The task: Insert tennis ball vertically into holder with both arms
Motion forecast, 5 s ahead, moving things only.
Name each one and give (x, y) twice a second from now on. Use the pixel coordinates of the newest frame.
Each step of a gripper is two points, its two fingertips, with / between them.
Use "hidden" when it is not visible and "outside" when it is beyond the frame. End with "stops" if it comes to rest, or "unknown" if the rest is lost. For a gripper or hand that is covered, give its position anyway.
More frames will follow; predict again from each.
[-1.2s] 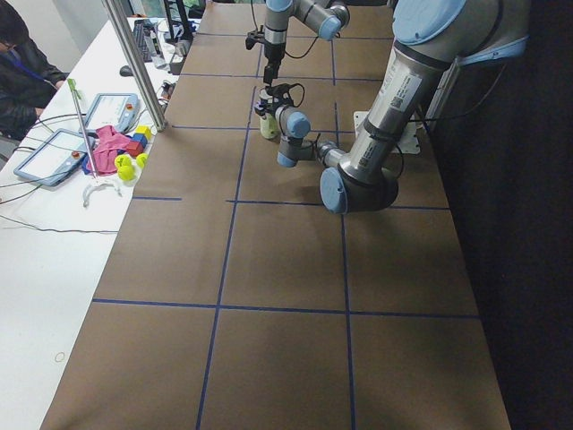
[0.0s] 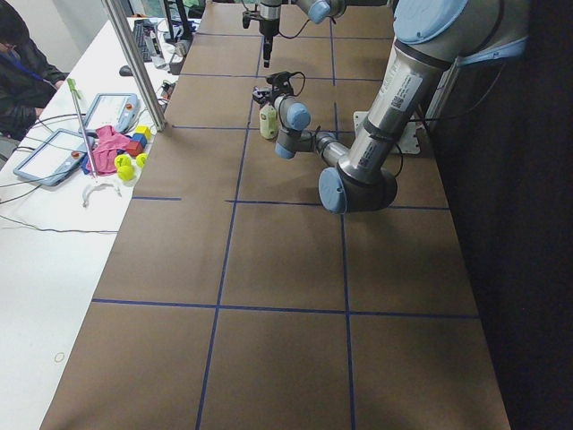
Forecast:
robot's left gripper: (256, 89)/(276, 83) (245, 83)/(266, 78) (230, 95)/(251, 89) (214, 120)/(234, 113) (193, 148)/(214, 140) (178, 178)/(200, 166) (175, 218)/(197, 200) (178, 258)/(201, 237) (197, 285)/(215, 258) (245, 313)/(253, 281) (260, 322)/(267, 289)
robot's right gripper: (267, 67)/(268, 56) (264, 55)/(262, 44) (263, 33)/(259, 24) (270, 14)/(265, 5) (284, 1)/outside (291, 2)/outside (292, 3)/outside (293, 3)/outside stops

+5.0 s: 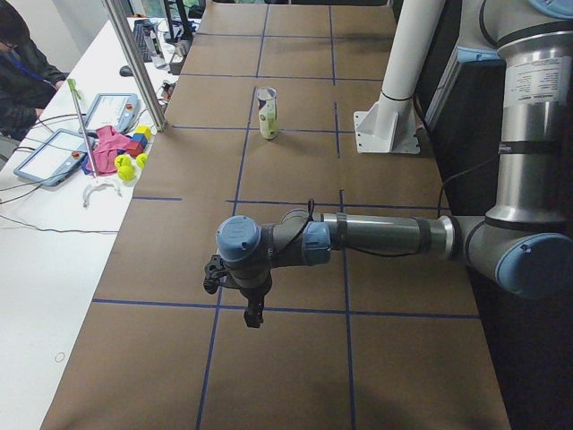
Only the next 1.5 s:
robot's left gripper: (260, 323)/(267, 289) (264, 326)/(271, 293) (269, 329)/(276, 296) (271, 330)/(277, 297)

